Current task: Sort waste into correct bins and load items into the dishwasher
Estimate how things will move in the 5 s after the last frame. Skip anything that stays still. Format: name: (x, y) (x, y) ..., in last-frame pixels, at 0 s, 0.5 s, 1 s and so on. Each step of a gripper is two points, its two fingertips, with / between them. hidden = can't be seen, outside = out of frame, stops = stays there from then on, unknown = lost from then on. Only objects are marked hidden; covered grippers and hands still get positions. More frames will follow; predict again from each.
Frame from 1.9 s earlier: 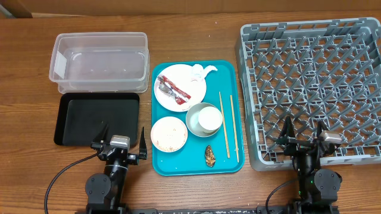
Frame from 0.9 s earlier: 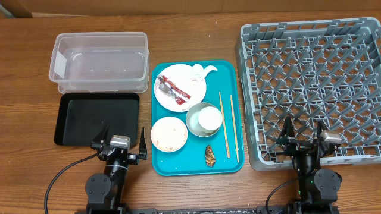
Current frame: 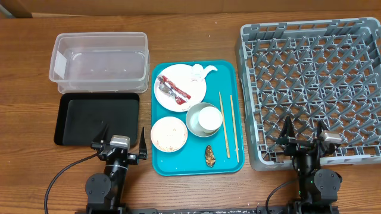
red and silver wrapper: (174, 90) (174, 90) (174, 90) (174, 90) (174, 90) (174, 90) (173, 91) (169, 72) hidden (114, 58) (115, 58)
robot's left gripper: (110, 123)/(142, 128) (110, 124)/(142, 128) (107, 119)/(140, 121) (110, 105)/(142, 105) (135, 87)/(162, 85) (158, 91)/(180, 88) (171, 89)/(171, 89) (169, 67)/(169, 67) (112, 49)/(125, 43) (157, 67)/(172, 66) (177, 93)/(189, 94)
robot's right gripper: (289, 118)/(320, 122) (288, 117)/(317, 122) (292, 112)/(323, 119) (290, 104)/(321, 115) (288, 109)/(319, 119) stops

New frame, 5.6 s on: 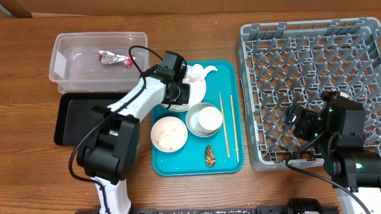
crumpled white napkin: (177, 93) (143, 76) (123, 71) (119, 74) stops
twisted white tissue: (202, 73) (202, 73) (202, 73) (202, 73) (202, 73) (174, 72) (136, 71) (121, 70) stops
white cup: (210, 119) (210, 119) (210, 119) (210, 119) (210, 119) (210, 119) (210, 119) (210, 119) (210, 119) (208, 116) (202, 108)
robot's left gripper: (182, 99)/(182, 99) (144, 49)/(144, 49) (135, 48)/(147, 47) (189, 66)/(205, 67) (193, 74)/(200, 75) (191, 76)/(192, 76) (126, 47)/(126, 47) (116, 70)/(133, 66) (160, 90)/(178, 90) (195, 112)/(206, 115) (190, 105)/(190, 105)

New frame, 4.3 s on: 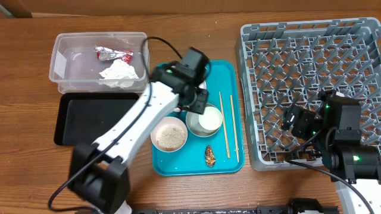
white cup: (210, 119) (204, 110) (193, 72) (224, 83) (239, 95) (239, 95) (251, 100) (330, 91) (359, 121) (353, 122) (354, 122)
robot's left gripper: (187, 104)/(203, 108) (198, 116)/(198, 116) (182, 74)/(182, 74) (214, 84)/(214, 84) (233, 96)/(233, 95) (233, 95)/(233, 95) (204, 104)/(216, 103) (141, 84)/(158, 82) (136, 83)/(154, 81) (135, 84)/(155, 81) (132, 85)/(157, 81)
robot's right gripper: (286, 112)/(317, 123) (286, 113)/(317, 123) (293, 104)/(324, 117) (243, 105)/(258, 97) (241, 108)/(250, 97) (243, 108)/(248, 100) (249, 110)/(260, 109) (329, 91)/(345, 103) (359, 118)/(372, 134) (348, 106)/(365, 132) (291, 82)/(314, 93)

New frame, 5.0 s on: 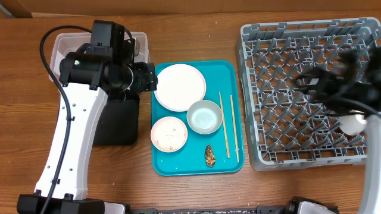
pale grey bowl: (204, 117) (204, 117) (204, 117) (209, 118) (250, 56) hidden hidden hidden hidden hidden hidden
robot's left gripper: (132, 85)/(157, 81) (130, 87)/(155, 83) (130, 87)/(156, 83) (130, 87)/(156, 83) (130, 86)/(155, 82) (130, 86)/(155, 82) (130, 83)/(155, 80) (130, 83)/(155, 79) (130, 83)/(156, 79) (129, 83)/(156, 79) (143, 92)/(170, 91)
robot's right gripper: (291, 82)/(314, 93) (221, 104)/(244, 102) (216, 122)/(228, 122) (226, 124)/(226, 124) (268, 58)/(268, 58) (371, 30)/(371, 30) outside (366, 61)/(366, 61) (338, 77)/(349, 80) (334, 67)/(357, 78) (299, 84)/(326, 97)

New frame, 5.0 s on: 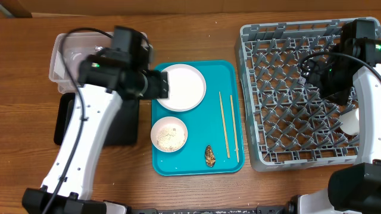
pale pink bowl: (169, 134) (169, 134) (169, 134) (169, 134) (155, 128) (133, 118) (118, 113) (114, 110) (108, 108) (101, 106) (101, 106)
rice: (170, 138) (170, 138) (170, 138) (170, 138) (155, 131) (133, 122) (116, 118) (106, 121) (103, 125) (101, 128) (101, 128)
robot's left gripper: (143, 92)/(170, 91) (171, 133)/(192, 137) (177, 135)/(192, 138) (182, 139)/(191, 142) (186, 140)/(186, 140) (162, 117)/(162, 117) (119, 102)/(119, 102) (116, 102)/(116, 102) (102, 98)/(102, 98) (95, 96)/(95, 96) (94, 96)/(94, 96)

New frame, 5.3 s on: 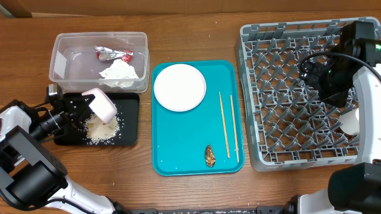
pale pink bowl: (101, 105) (100, 105) (99, 105) (116, 108) (145, 116) (182, 127) (188, 128) (191, 128) stops
robot's left gripper: (94, 96)/(94, 96) (94, 95)/(94, 95) (94, 95)/(94, 95) (97, 96)/(97, 96) (164, 108)/(164, 108) (194, 128)/(194, 128) (203, 133)/(207, 135) (172, 104)/(182, 105) (124, 99)/(156, 94) (119, 99)/(151, 93) (119, 99)/(151, 93)
robot's right gripper: (295, 86)/(322, 100) (296, 86)/(322, 100) (295, 86)/(322, 100) (295, 86)/(322, 100) (295, 86)/(322, 100) (295, 86)/(322, 100) (295, 86)/(323, 99) (281, 86)/(309, 98) (211, 102)/(237, 97) (202, 131)/(219, 128) (211, 133)/(212, 133)

